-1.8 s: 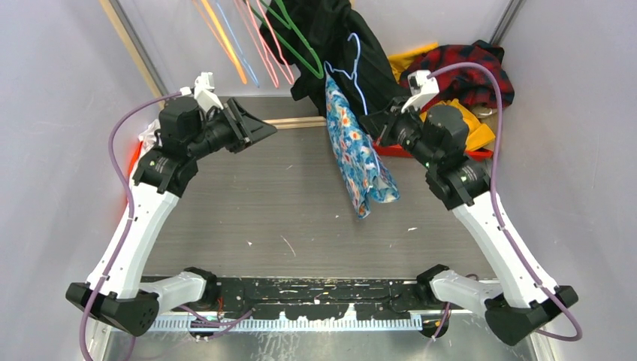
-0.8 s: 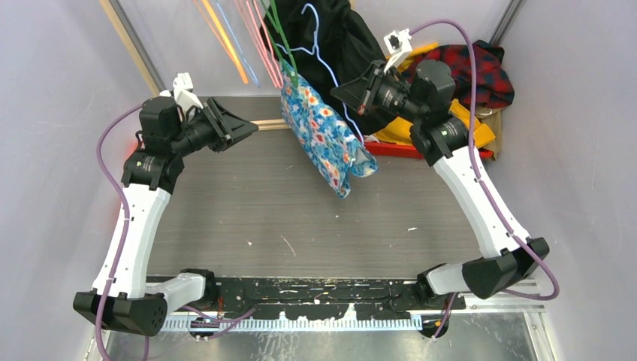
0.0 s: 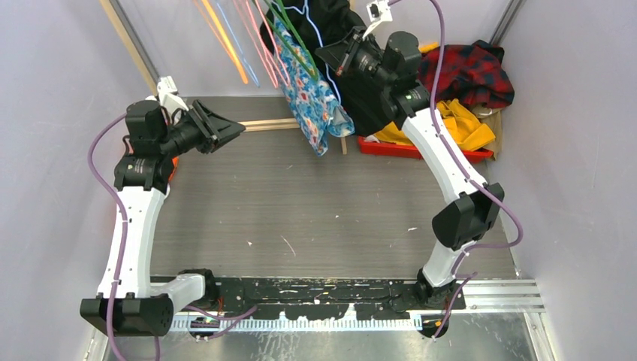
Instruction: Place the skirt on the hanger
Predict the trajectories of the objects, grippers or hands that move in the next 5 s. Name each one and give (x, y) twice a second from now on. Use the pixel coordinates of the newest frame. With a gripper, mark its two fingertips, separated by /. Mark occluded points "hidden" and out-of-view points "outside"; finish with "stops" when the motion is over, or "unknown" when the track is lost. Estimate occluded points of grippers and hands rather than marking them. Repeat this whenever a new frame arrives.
blue floral skirt: (311, 95) (304, 77) (300, 79) stops
light blue wire hanger: (310, 39) (304, 25) (301, 28) (300, 31) (304, 33) stops
robot's left gripper: (239, 131)/(243, 126) (232, 130)/(237, 125) (231, 132)/(235, 126) (232, 132)/(236, 127) (233, 136)/(237, 131) (231, 141)/(237, 134) (230, 152)/(242, 138) stops
robot's right gripper: (318, 50)/(318, 50) (311, 35)/(311, 35) (305, 36)/(306, 36) (305, 47)/(308, 47) (317, 50)/(334, 51) (343, 108)/(356, 107) (344, 113)/(358, 111) (339, 115)/(347, 113) (341, 110)/(343, 109) (339, 107)/(347, 105) (338, 105)/(338, 105)

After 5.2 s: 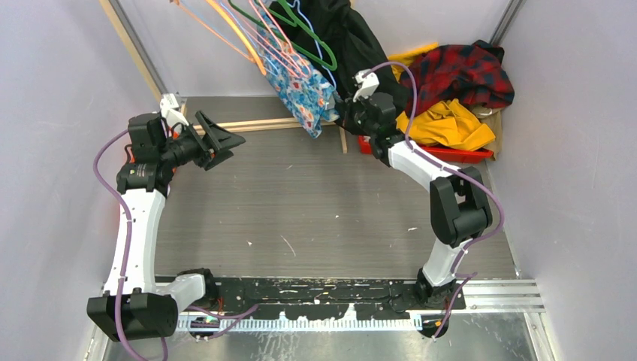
robot's left gripper: (233, 152)/(243, 139) (233, 150)/(243, 138) (233, 150)/(243, 137) (233, 150)/(243, 137) (234, 157)/(245, 142) (236, 171)/(249, 155) (241, 180)/(252, 166) (244, 173)/(253, 159) (246, 170)/(255, 155) (248, 172)/(257, 157) (250, 174)/(260, 159)
robot's right gripper: (337, 106)/(337, 106) (336, 113)/(336, 113) (335, 117)/(336, 117) (335, 119)/(336, 119) (331, 127)/(346, 125) (345, 132)/(371, 129) (371, 148)/(400, 151) (418, 110)/(452, 124) (426, 103)/(446, 117) (410, 121)/(428, 133) (405, 125)/(406, 125)

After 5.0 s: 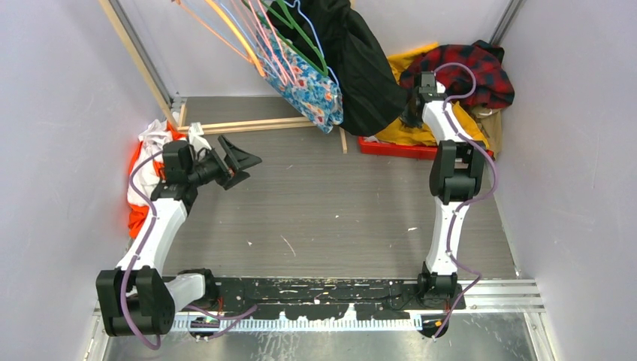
white skirt: hidden (392, 134) (391, 134) (390, 135) (389, 136) (389, 136) (393, 130) (403, 116) (413, 154) (346, 208) (294, 218)
robot's left gripper: (249, 174)/(260, 159) (250, 173)/(262, 159) (252, 175)/(264, 161) (251, 175)/(263, 162) (251, 176)/(263, 163) (251, 176)/(263, 163) (250, 174)/(262, 161) (248, 174)/(261, 163) (246, 176)/(259, 166) (244, 182)/(257, 173) (243, 188)/(257, 178)
robot's right gripper: (406, 124)/(406, 125) (456, 120)/(456, 120) (434, 102)/(449, 116) (381, 115)/(387, 120) (366, 124)/(375, 131) (364, 134)/(371, 139) (373, 129)/(374, 129) (403, 78)/(403, 78) (421, 101)/(421, 101) (341, 164)/(341, 164) (270, 180)/(287, 177)

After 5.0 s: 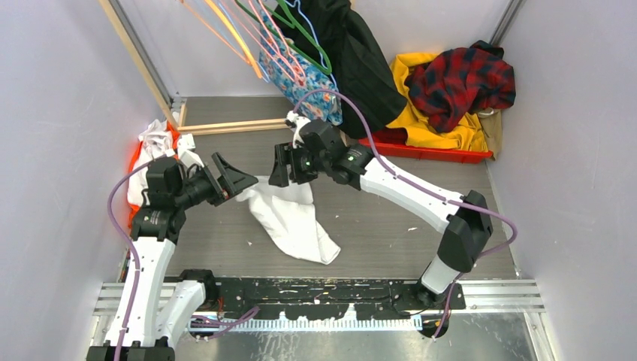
white skirt: (290, 218) (284, 217) (284, 217) (284, 217) (284, 217) (282, 218) (278, 221) (271, 235) (272, 236) (282, 226) (303, 206)
robot's left gripper: (242, 188)/(257, 178) (244, 193)/(259, 180) (244, 192)/(259, 180) (244, 191)/(259, 179) (243, 190)/(258, 179) (243, 191)/(258, 180) (242, 192)/(257, 181) (242, 192)/(257, 181) (243, 192)/(258, 180) (248, 195)/(262, 183) (259, 194)/(274, 183)
robot's right gripper: (272, 181)/(290, 176) (308, 187)/(325, 185) (304, 195)/(321, 193) (291, 208)/(307, 204) (296, 212)/(312, 208) (294, 212)/(304, 209) (283, 220)/(283, 220) (278, 274)/(288, 264) (297, 223)/(309, 219) (306, 210)/(317, 206) (325, 195)/(340, 192)

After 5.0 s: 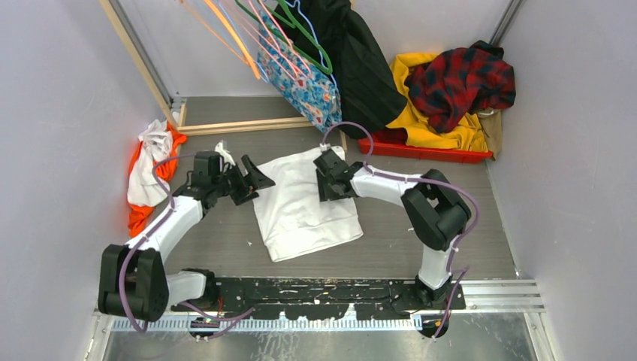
pink wire hanger: (268, 32) (268, 32) (267, 32) (265, 30) (265, 26) (265, 26) (265, 26) (266, 24) (269, 33) (278, 76) (292, 122)
robot's right gripper: (325, 197)/(340, 195) (310, 151)/(327, 146) (287, 89)/(299, 86) (280, 69)/(293, 65) (287, 62)/(300, 59) (283, 61)/(289, 60) (286, 64)/(287, 63) (285, 63)/(286, 63) (287, 62)/(288, 62) (309, 120)/(310, 120) (323, 174)/(324, 174)

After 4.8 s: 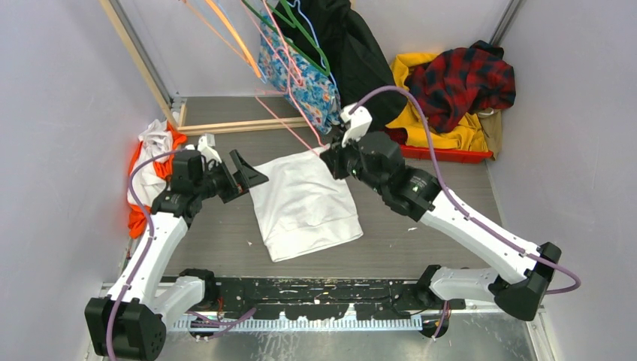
pink wire hanger: (290, 111) (298, 146) (291, 171) (280, 192) (265, 209) (263, 223) (272, 223) (271, 210) (279, 200) (288, 194) (296, 190)
robot's left gripper: (249, 189)/(266, 177) (249, 195)/(267, 183) (249, 198)/(267, 186) (249, 199)/(267, 188) (249, 199)/(267, 189) (249, 201)/(267, 191) (250, 202)/(267, 192) (250, 202)/(267, 191) (251, 202)/(268, 191) (251, 201)/(268, 190) (271, 204)/(282, 197)
robot's right gripper: (322, 154)/(323, 154) (330, 190)/(331, 190) (325, 211)/(326, 211) (304, 240)/(305, 240) (278, 252)/(278, 252) (272, 274)/(272, 274) (283, 270)/(284, 270) (281, 262)/(282, 261) (285, 250)/(286, 250) (301, 247)/(301, 247) (302, 246)/(303, 246)

